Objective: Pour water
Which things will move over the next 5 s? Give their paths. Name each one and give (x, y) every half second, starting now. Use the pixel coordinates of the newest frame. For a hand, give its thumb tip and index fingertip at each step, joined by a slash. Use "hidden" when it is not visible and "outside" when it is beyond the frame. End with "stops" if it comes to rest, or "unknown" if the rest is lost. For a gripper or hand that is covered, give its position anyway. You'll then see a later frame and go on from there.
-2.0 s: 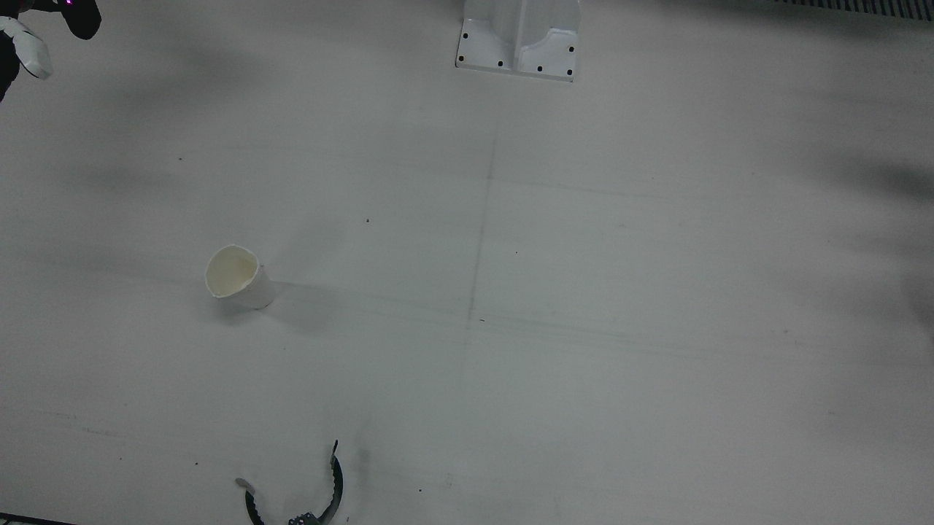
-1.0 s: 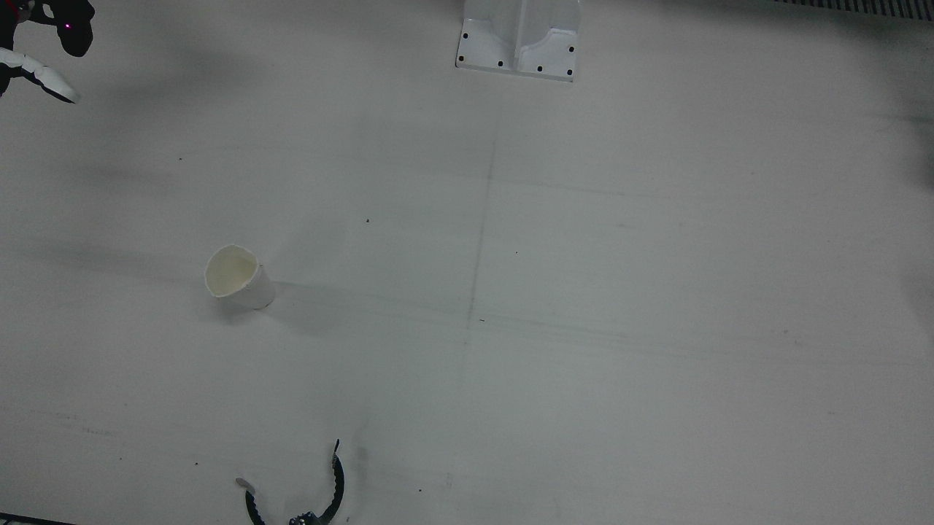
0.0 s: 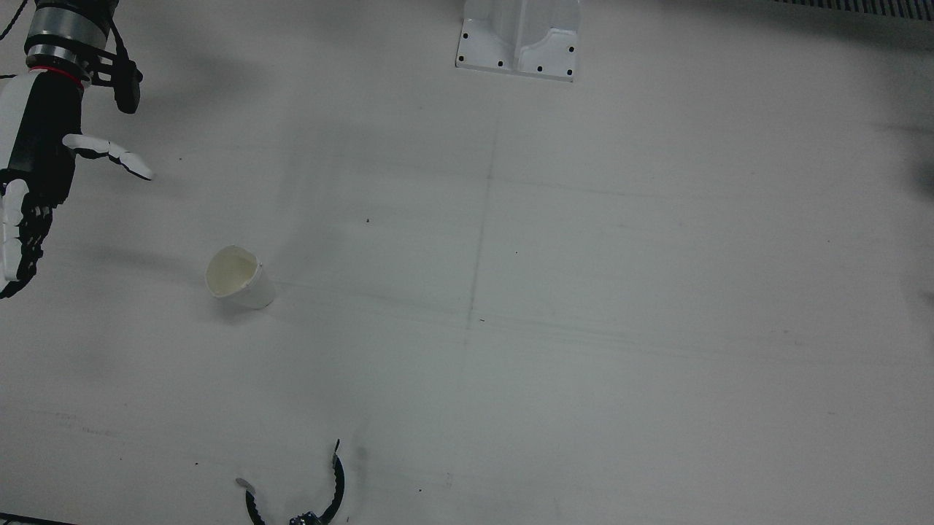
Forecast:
left robot hand: (150, 178)/(9, 279) (156, 179)/(18, 281) (159, 180)/(22, 283) (161, 181)/(26, 284) (164, 182)/(30, 285) (167, 183)/(34, 287) (169, 184)/(36, 288) (170, 185)/(38, 289) (175, 187)/(45, 291) (181, 189)/(55, 293) (210, 208)/(102, 305)

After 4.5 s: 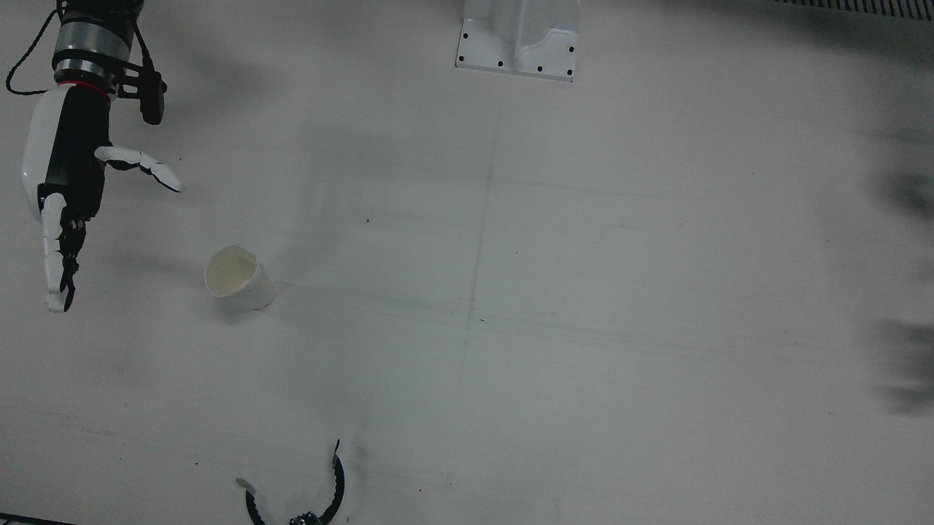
white paper cup: (239, 277) (239, 277) (239, 277) (239, 278) (239, 280) (237, 277) (226, 258) (213, 239) (200, 220) (283, 172) (382, 119)
beige cup: hidden hidden hidden hidden hidden hidden hidden hidden (610, 246) (561, 217) (504, 183)
left robot hand: (181, 190)/(55, 293) (213, 210)/(107, 307) (244, 231)/(159, 320) (259, 248)/(189, 329) (264, 262)/(205, 335) (264, 271)/(220, 335) (249, 261)/(233, 310) (241, 245)/(220, 296) (232, 228)/(208, 282) (310, 177)/(318, 225) (402, 120)/(449, 162)
right robot hand: outside outside (925, 295)/(909, 347) (926, 295)/(910, 347) (926, 297)/(911, 348) (925, 297)/(910, 348) (913, 296)/(897, 345) (757, 271)/(743, 308) (602, 247)/(590, 272) (536, 213)/(517, 237) (483, 177)/(457, 203)

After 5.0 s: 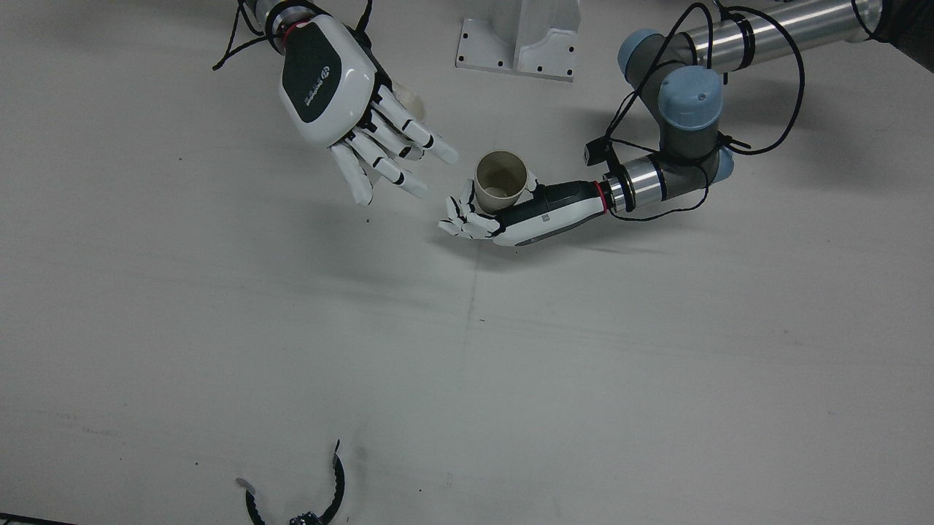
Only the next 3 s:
white paper cup: (387, 117) (411, 127) (431, 133) (403, 106) (375, 78) (256, 66) (137, 61)
beige cup: (501, 181) (494, 175) (491, 172) (513, 191) (536, 210) (701, 278) (871, 344)
left robot hand: (407, 117)/(455, 159) (435, 124)/(495, 154) (457, 128)/(527, 149) (427, 105)/(483, 138) (397, 83)/(438, 127) (281, 77)/(288, 125) (165, 77)/(140, 125)
right robot hand: (480, 175)/(454, 201) (474, 170)/(447, 197) (470, 168)/(443, 194) (491, 187)/(469, 214) (512, 206)/(495, 233) (662, 270)/(659, 298) (816, 334)/(826, 362)

